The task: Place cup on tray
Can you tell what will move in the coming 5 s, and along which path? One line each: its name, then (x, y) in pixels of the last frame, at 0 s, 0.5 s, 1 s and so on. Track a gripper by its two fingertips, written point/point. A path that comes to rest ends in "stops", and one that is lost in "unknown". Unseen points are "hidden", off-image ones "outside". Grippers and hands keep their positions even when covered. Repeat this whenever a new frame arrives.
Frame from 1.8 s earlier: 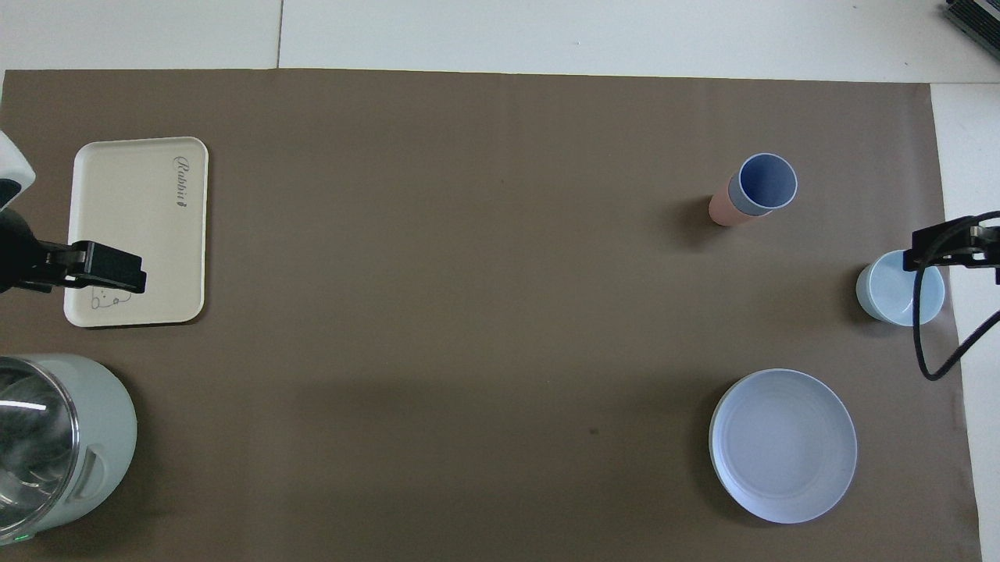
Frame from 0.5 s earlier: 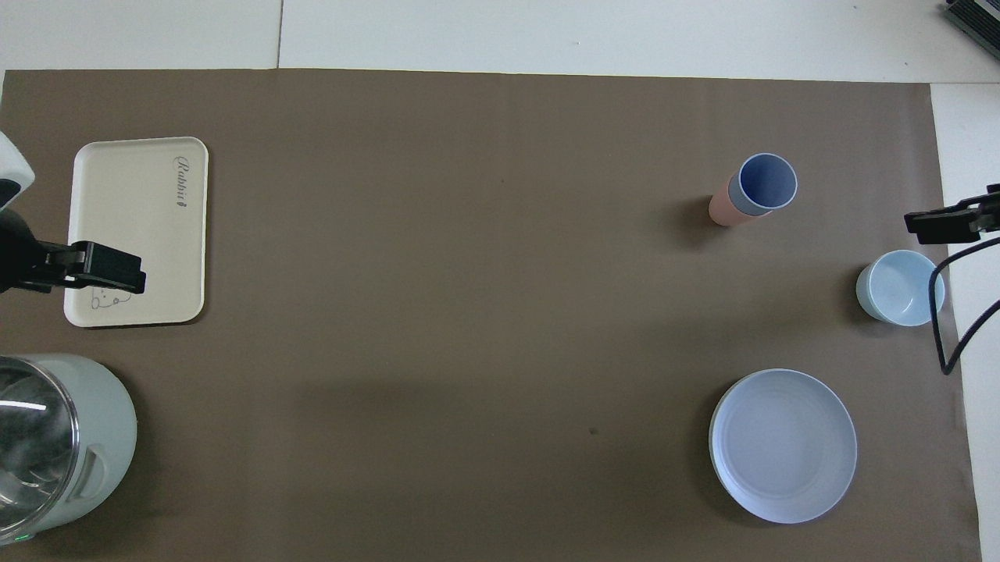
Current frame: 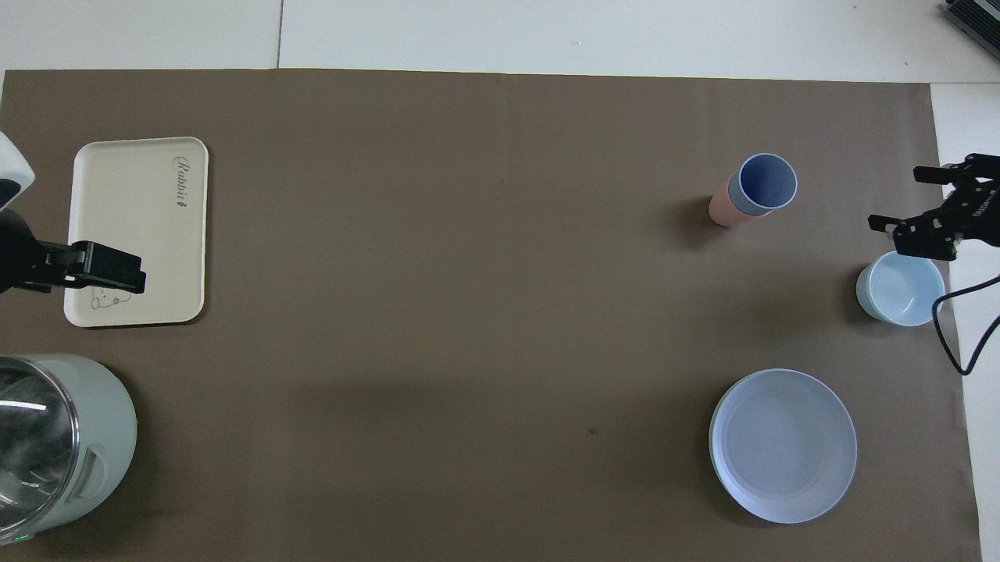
blue cup: (756, 187) (756, 187) (754, 184) (749, 184) (744, 192) (757, 176) (754, 155) (723, 155) (663, 178) (606, 206) (607, 205)
pink cup: (744, 195) (744, 195) (741, 194) (737, 194) (732, 200) (747, 184) (751, 165) (731, 166) (684, 190) (636, 220) (636, 220)
robot's left gripper: (138, 282)/(50, 283) (135, 275)/(46, 276) (134, 264)/(45, 264) (134, 245)/(45, 245) (153, 249)/(67, 247) (157, 255)/(72, 253) (162, 253)/(78, 252) (301, 217)/(238, 241) (495, 183)/(448, 222) (580, 190)/(536, 225) (591, 204)/(551, 234)
robot's right gripper: (919, 174)/(875, 220) (844, 176)/(812, 216) (793, 175)/(763, 216) (765, 180)/(735, 220) (738, 182)/(705, 220) (747, 169)/(715, 201) (752, 146)/(716, 185) (774, 141)/(736, 186) (707, 161)/(674, 215) (651, 189)/(623, 245) (653, 189)/(625, 243)

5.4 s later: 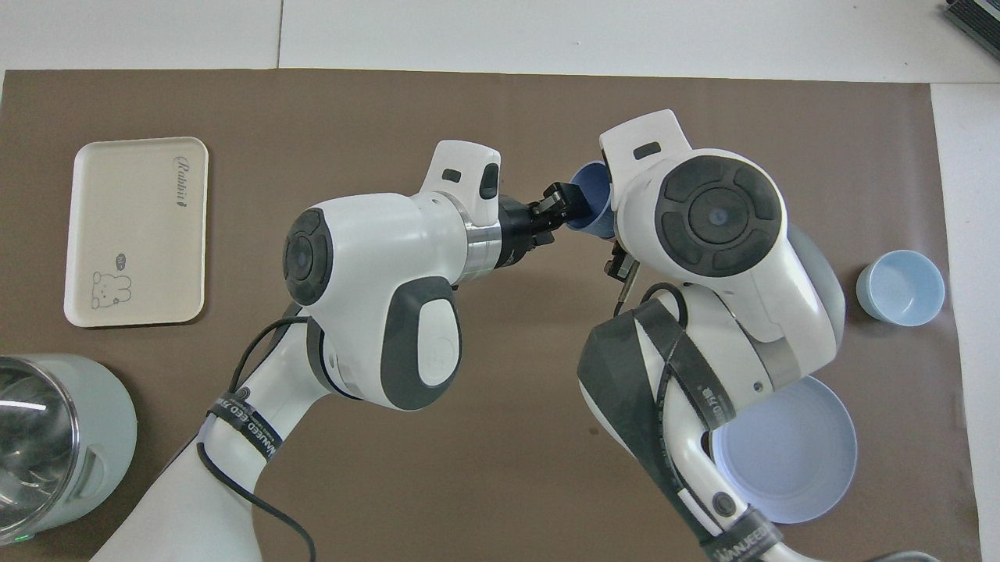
blue cup: (608, 205) (608, 205) (608, 205) (572, 173) (458, 147) (262, 125) (117, 151) (98, 184) (121, 195) stops
pink cup: (636, 220) (636, 220) (636, 220) (633, 220) (692, 170) (766, 127) (777, 129) (770, 160) (755, 176) stops
robot's left gripper: (586, 205)/(552, 231) (583, 211)/(574, 217) (580, 212)/(576, 215) (538, 176)/(534, 180) (417, 146)/(413, 149) (222, 109)/(218, 112) (63, 151)/(59, 152) (67, 182)/(63, 182) (91, 192)/(87, 192) (97, 190)/(79, 192) (88, 178)/(68, 180)
robot's right gripper: (653, 188)/(625, 243) (653, 188)/(625, 243) (652, 189)/(624, 244) (652, 188)/(624, 242) (716, 150)/(678, 199) (795, 107)/(752, 144) (782, 114)/(741, 139) (773, 144)/(733, 169) (760, 161)/(722, 186) (762, 168)/(719, 198) (803, 150)/(750, 179)

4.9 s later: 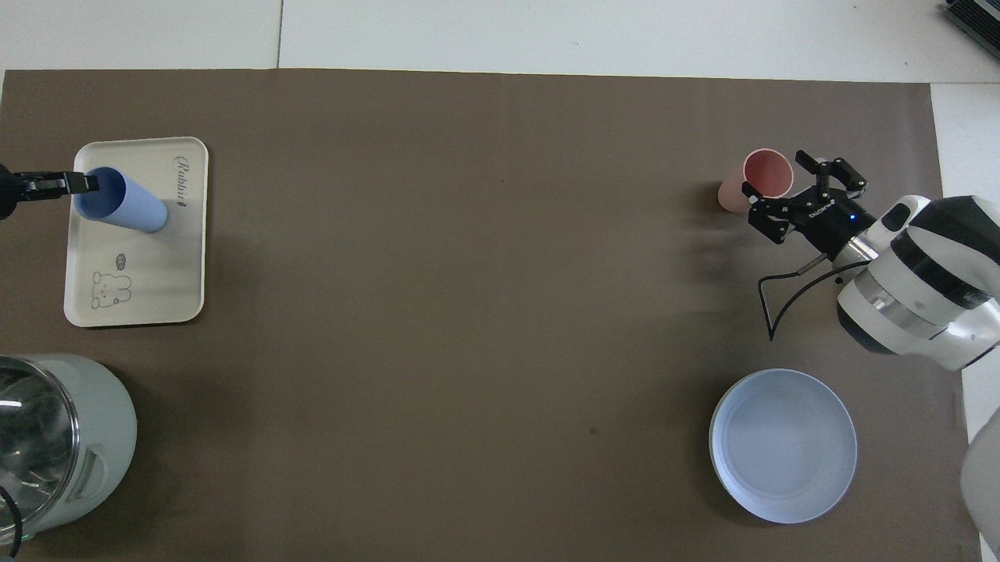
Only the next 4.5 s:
robot's left gripper: (93, 182)/(72, 184) (57, 183)/(34, 183) (105, 193)/(78, 189) (91, 222)/(60, 218) (112, 223)/(81, 222) (110, 220)/(78, 220) (119, 217)/(61, 216) (126, 213)/(42, 212) (125, 214)/(41, 213) (103, 228)/(14, 228)
robot's right gripper: (795, 154)/(745, 183) (808, 150)/(748, 180) (842, 134)/(784, 175) (876, 122)/(826, 176) (889, 145)/(833, 197) (862, 212)/(791, 233) (972, 258)/(886, 255) (991, 273)/(903, 264) (982, 280)/(892, 274) (982, 278)/(892, 272)

